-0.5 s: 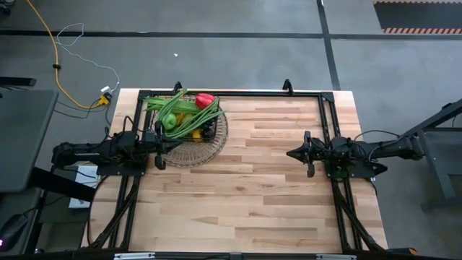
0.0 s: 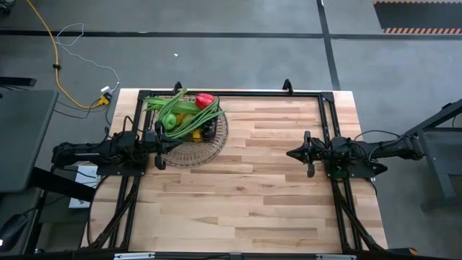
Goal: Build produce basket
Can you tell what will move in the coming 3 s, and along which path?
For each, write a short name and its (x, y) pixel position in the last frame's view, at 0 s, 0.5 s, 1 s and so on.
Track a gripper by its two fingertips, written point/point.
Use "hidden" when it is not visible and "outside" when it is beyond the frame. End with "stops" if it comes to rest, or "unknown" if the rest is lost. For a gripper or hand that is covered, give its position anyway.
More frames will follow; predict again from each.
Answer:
robot's left gripper: (182, 142)/(182, 142) (181, 150)/(181, 150) (179, 163)/(179, 163) stops

